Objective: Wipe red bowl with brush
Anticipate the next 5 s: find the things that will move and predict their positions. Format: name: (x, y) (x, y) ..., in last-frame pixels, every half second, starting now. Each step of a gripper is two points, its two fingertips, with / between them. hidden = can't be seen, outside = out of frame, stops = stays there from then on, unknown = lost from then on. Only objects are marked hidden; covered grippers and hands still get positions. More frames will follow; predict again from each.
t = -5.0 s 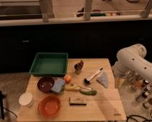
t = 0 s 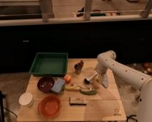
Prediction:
white dish brush with black bristles: (93, 77) (93, 77) (93, 78) (94, 80) (95, 80) stops
gray folded cloth: (104, 80) (104, 80) (104, 81) (104, 83) (105, 87) stops
robot's right gripper: (100, 83)/(95, 71) (98, 84)/(94, 71) (96, 84)/(92, 73) (95, 80)/(93, 77) (94, 79)/(94, 78) (94, 79)/(94, 78) (94, 79)/(94, 79) (95, 80)/(94, 79) (96, 83)/(93, 77) (97, 86)/(93, 74) (97, 82)/(91, 70)

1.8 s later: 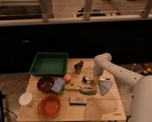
robot's right gripper: (94, 79)/(94, 78) (94, 79)/(94, 78) (94, 79)/(94, 79) (95, 80)/(94, 79) (95, 82)/(94, 78) (97, 86)/(93, 74) (96, 84)/(91, 72) (96, 81)/(90, 70) (97, 83)/(92, 71) (97, 82)/(95, 75) (97, 79)/(97, 78)

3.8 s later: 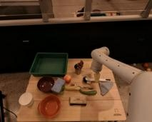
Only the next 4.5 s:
white dish brush with black bristles: (96, 80) (96, 79) (95, 78) (95, 77) (94, 76) (94, 75) (94, 74) (93, 73) (93, 72) (93, 71)
robot's right gripper: (96, 82)/(91, 70) (97, 83)/(94, 73) (97, 80)/(96, 77) (97, 77)/(97, 77) (97, 74)/(97, 74) (98, 73)/(97, 72) (97, 71)/(97, 71) (97, 71)/(96, 70) (95, 72)/(94, 71) (93, 72)/(93, 71)

